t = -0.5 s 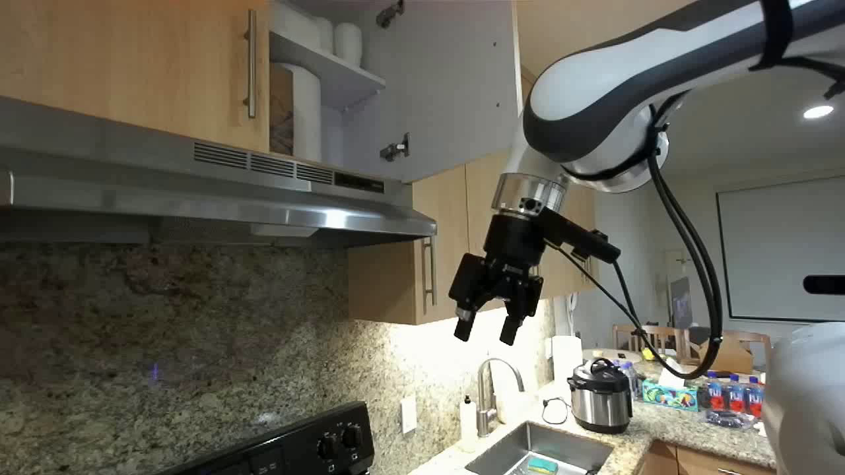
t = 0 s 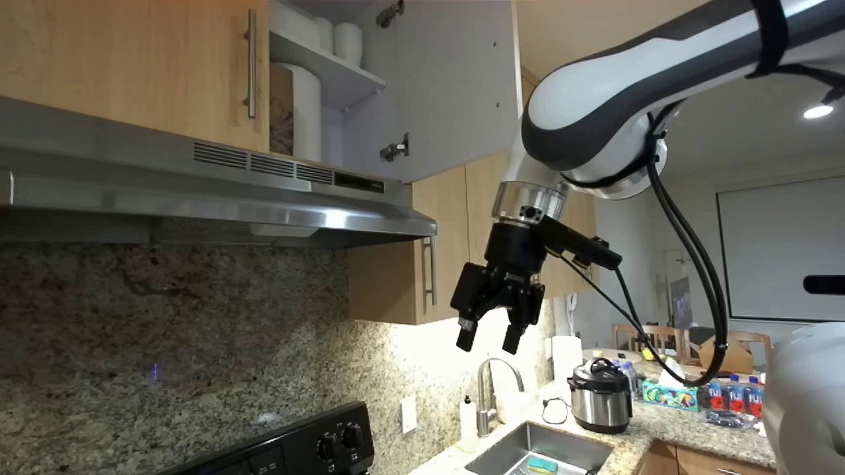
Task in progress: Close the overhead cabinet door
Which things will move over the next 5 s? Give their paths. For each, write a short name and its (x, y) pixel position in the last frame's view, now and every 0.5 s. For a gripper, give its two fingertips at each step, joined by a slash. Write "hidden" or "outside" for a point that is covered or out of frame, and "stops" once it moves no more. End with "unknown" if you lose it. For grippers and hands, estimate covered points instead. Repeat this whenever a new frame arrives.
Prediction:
gripper: (508, 352)/(466, 350) (508, 352)/(466, 350) (507, 347)/(464, 344) (519, 337)/(477, 335) (545, 303)/(505, 299) (570, 237)/(529, 228) (586, 154)/(541, 139) (607, 86)/(559, 68) (610, 84)/(562, 65) (614, 74)/(568, 54) (601, 80)/(559, 62)

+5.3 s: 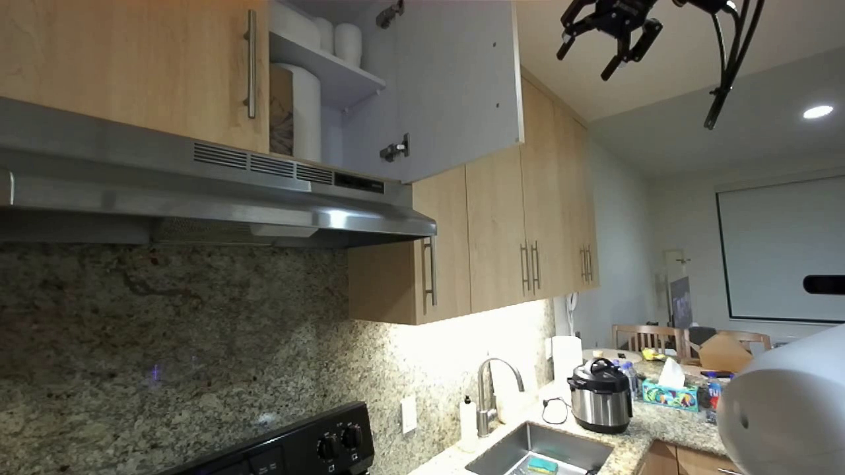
wooden cabinet door: (457, 63) (457, 63) (457, 63) (457, 63) (455, 63) (445, 62) (424, 60) (400, 58) (385, 59) (374, 61) (358, 63)
gripper: (602, 79)/(560, 60) (602, 77)/(561, 58) (584, 75)/(546, 57) (573, 76)/(540, 61) (548, 79)/(518, 61) (522, 78)/(493, 58) (478, 62)/(449, 39) (433, 57)/(401, 33) (392, 59)/(360, 35) (371, 64)/(338, 41) (339, 66)/(305, 39)

